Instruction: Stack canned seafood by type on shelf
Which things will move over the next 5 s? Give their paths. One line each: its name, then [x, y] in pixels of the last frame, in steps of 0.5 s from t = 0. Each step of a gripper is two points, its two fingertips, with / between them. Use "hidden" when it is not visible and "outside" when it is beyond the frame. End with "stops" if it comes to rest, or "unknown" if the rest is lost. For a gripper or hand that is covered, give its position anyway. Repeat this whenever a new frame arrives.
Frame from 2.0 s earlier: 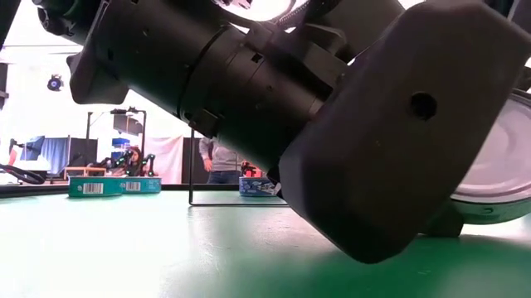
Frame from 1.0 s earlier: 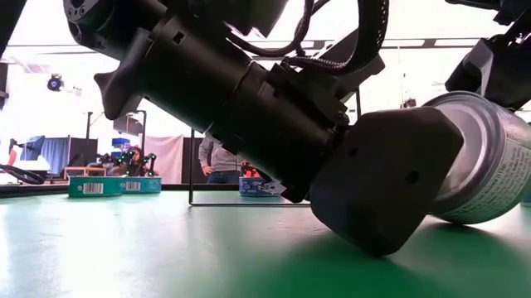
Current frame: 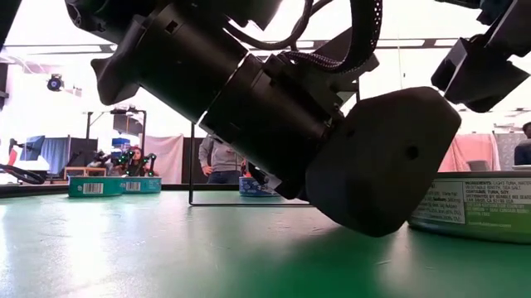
green-labelled tuna can: [491, 206] [486, 206] [486, 206] [486, 206] [498, 204] [506, 203] [497, 158] [445, 163] [404, 167] [368, 168] [332, 168]
robot's left gripper: [386, 227]/[386, 227] [335, 234]/[335, 234] [455, 195]/[455, 195] [463, 226]/[463, 226] [461, 224]/[461, 224] [448, 215]/[448, 215] [446, 209]/[446, 209] [401, 200]/[401, 200] [406, 198]/[406, 198] [407, 199]/[407, 199] [424, 148]/[424, 148]
robot's right gripper: [490, 51]/[451, 96] [496, 140]/[472, 160] [507, 139]/[485, 174] [497, 131]/[475, 176] [499, 129]/[474, 175] [511, 133]/[477, 179] [526, 49]/[474, 112] outside/[494, 156] outside [441, 101]/[418, 115] [386, 113]/[372, 127]

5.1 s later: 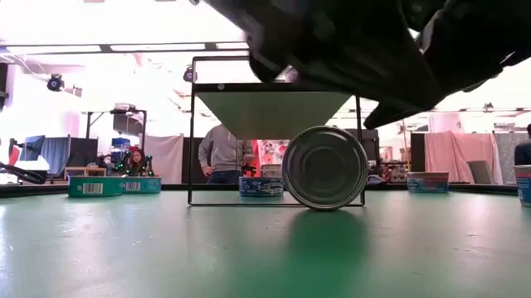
green-labelled tuna can: [325, 168] [326, 168] [326, 167] [335, 154] [377, 91] [406, 38] [381, 27] [356, 16] [339, 12] [334, 19] [334, 25]
robot's left gripper: [429, 104]/[429, 104] [338, 52]/[338, 52] [309, 49]/[309, 49] [303, 54]/[303, 54] [293, 32]/[293, 32] outside outside outside outside outside [269, 16]/[269, 16]
robot's right gripper: [377, 114]/[366, 126] [331, 118]/[330, 118] [332, 156]/[332, 143] [333, 146]/[333, 141] [355, 121]/[351, 118] outside outside outside [351, 2]/outside [345, 19]/[345, 1] [345, 25]/[345, 8]

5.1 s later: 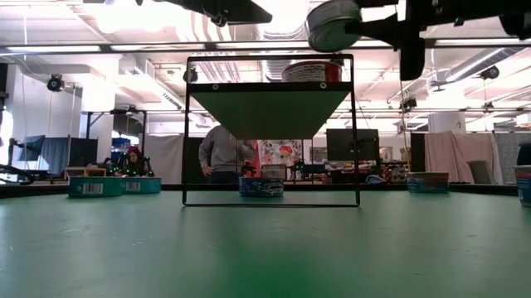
green-labelled tuna can: [334, 26] [329, 46] [316, 57] [317, 64] [326, 40] [335, 16] [330, 23] [325, 53] [319, 60] [320, 60] [318, 68]
robot's left gripper: [270, 19]/[270, 18] [269, 21]/[270, 21] [268, 25]/[269, 24] [267, 28]/[267, 28] [265, 32]/[266, 32] [264, 34]/[265, 34] [259, 43]/[260, 44] [254, 49]/[255, 50] stops
robot's right gripper: [344, 27]/[345, 10] [340, 46]/[343, 31] [322, 59]/[323, 43] [320, 73]/[320, 57] [328, 48]/[329, 32] [342, 7]/[348, 11] outside/[345, 4] [329, 56]/[328, 47] [329, 55]/[328, 40] [329, 63]/[329, 48] [328, 70]/[327, 54]

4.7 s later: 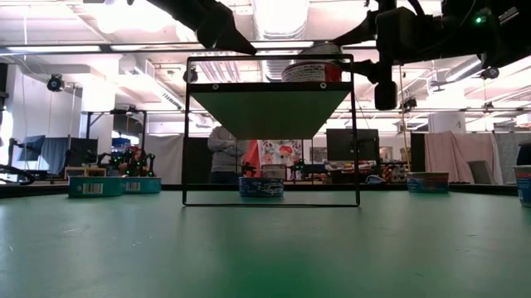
green-labelled tuna can: [319, 64] [318, 71] [318, 73] [318, 75] [318, 76] [318, 76] hidden hidden hidden hidden hidden
robot's right gripper: [329, 65]/[328, 49] [327, 72]/[326, 56] [326, 74]/[325, 58] [327, 78]/[325, 61] [327, 80]/[325, 58] [327, 81]/[325, 56] [323, 88]/[318, 57] [322, 83]/[317, 52] [322, 88]/[313, 55] [319, 84]/[310, 49] [317, 81]/[307, 47]

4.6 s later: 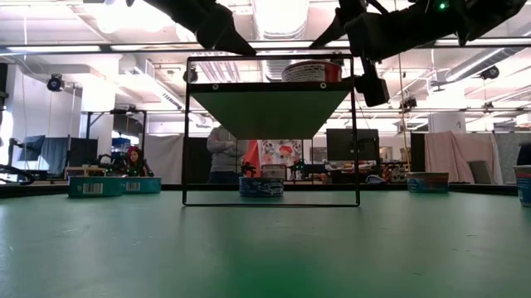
robot's left gripper: [252, 53]/[254, 54] [254, 51]/[255, 52] [254, 51]/[255, 52] [258, 47]/[259, 48] [288, 49]/[288, 49] [294, 65]/[294, 65] [288, 76]/[288, 76] [284, 71]/[284, 71] [289, 57]/[289, 57] stops
robot's right gripper: [320, 85]/[310, 51] [318, 83]/[307, 49] [321, 86]/[308, 52] [318, 84]/[306, 49] [317, 82]/[307, 50] [317, 82]/[307, 50] [318, 83]/[308, 49] [318, 83]/[308, 50] [315, 75]/[305, 40] stops

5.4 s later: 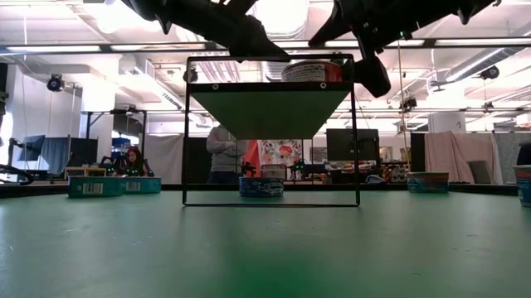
robot's left gripper: [288, 58]/[288, 58] [298, 45]/[298, 45] [297, 66]/[297, 66] [293, 72]/[293, 72] [292, 68]/[292, 68] [292, 67]/[292, 67] [285, 68]/[285, 68] [278, 75]/[278, 75] [266, 81]/[266, 81] [258, 73]/[258, 73] [236, 44]/[236, 44]
robot's right gripper: [317, 81]/[309, 48] [315, 80]/[309, 47] [316, 80]/[309, 48] [315, 80]/[309, 48] [318, 84]/[311, 53] [324, 89]/[318, 58] [347, 77]/[345, 43] [347, 74]/[346, 43] [347, 72]/[349, 44] [362, 60]/[372, 42] [365, 47]/[374, 40]

